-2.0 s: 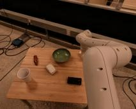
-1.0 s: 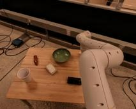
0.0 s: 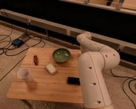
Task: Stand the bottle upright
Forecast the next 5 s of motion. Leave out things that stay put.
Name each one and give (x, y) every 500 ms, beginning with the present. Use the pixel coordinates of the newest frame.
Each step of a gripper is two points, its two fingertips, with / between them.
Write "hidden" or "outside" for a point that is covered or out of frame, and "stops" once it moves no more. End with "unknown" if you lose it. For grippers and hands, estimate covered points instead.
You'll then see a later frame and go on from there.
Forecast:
clear plastic water bottle: (84, 58) (84, 58) (84, 58) hidden hidden (86, 54) (85, 52) (84, 51) (84, 51) (85, 49) (85, 47)
robot's right gripper: (81, 59)/(90, 57) (81, 60)/(90, 57) (81, 60)/(90, 58) (84, 60)/(87, 59) (85, 59)/(85, 59) (85, 56)/(86, 56) (84, 52)/(85, 52) (83, 51)/(84, 51) (83, 52)/(83, 52) (83, 50)/(84, 50) (84, 48)/(85, 48)

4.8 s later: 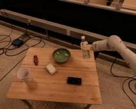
clear plastic water bottle: (85, 48) (86, 46) (86, 46) (85, 46) (84, 44) (84, 44) (86, 46) (85, 48) (85, 50) (84, 53) (84, 56)
robot's right gripper: (84, 49)/(85, 49) (85, 47)/(86, 47) (84, 47)/(85, 47) (84, 47)/(85, 47) (82, 45)/(83, 44) (84, 45)/(85, 45) (85, 48)/(86, 48) (85, 49)/(85, 48) (85, 51)/(85, 51) (84, 55)/(84, 54) (84, 58)/(84, 57)

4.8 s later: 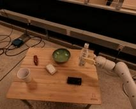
clear plastic water bottle: (84, 55) (83, 58) (83, 61) (84, 62) (86, 62) (87, 62) (87, 63) (85, 64) (85, 65) stops
robot's right gripper: (83, 57)/(84, 56) (83, 61)/(83, 60) (82, 63)/(83, 62) (83, 63)/(83, 63) (85, 63)/(86, 62) (87, 62)/(88, 62) (87, 63)/(87, 63) (85, 64)/(86, 64) (84, 65)/(86, 64) (82, 68)/(88, 63) (81, 70)/(90, 63)

